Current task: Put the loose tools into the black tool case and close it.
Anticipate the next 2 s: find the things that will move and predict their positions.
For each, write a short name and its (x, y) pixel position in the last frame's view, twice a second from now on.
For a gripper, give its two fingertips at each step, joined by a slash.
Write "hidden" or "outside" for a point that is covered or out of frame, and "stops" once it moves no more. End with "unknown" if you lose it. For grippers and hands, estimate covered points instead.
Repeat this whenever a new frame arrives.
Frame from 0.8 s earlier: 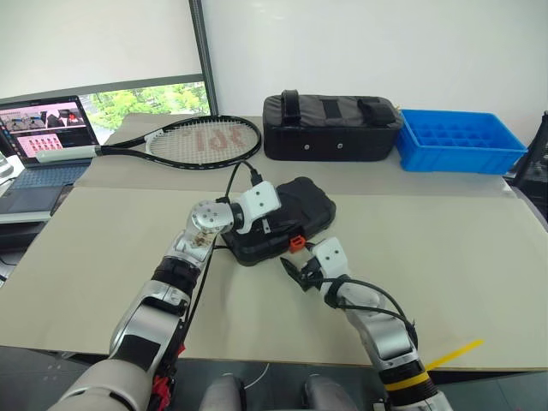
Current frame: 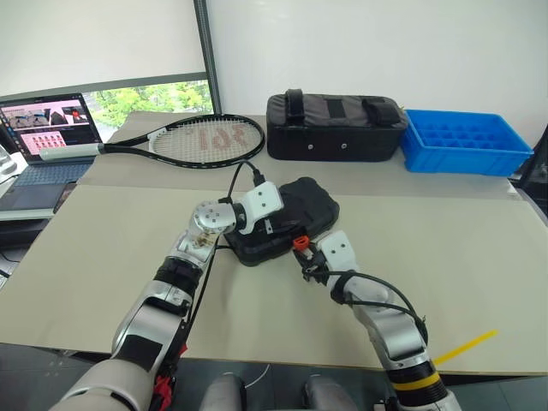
left gripper: (300, 225)/(297, 222) (299, 225)/(297, 221) (299, 225)/(296, 222) (297, 225)/(295, 222) (288, 226)/(285, 222)
right gripper: (293, 250)/(308, 243) (287, 253)/(307, 243) (295, 250)/(311, 240) (297, 246)/(304, 242) (304, 248)/(309, 245)

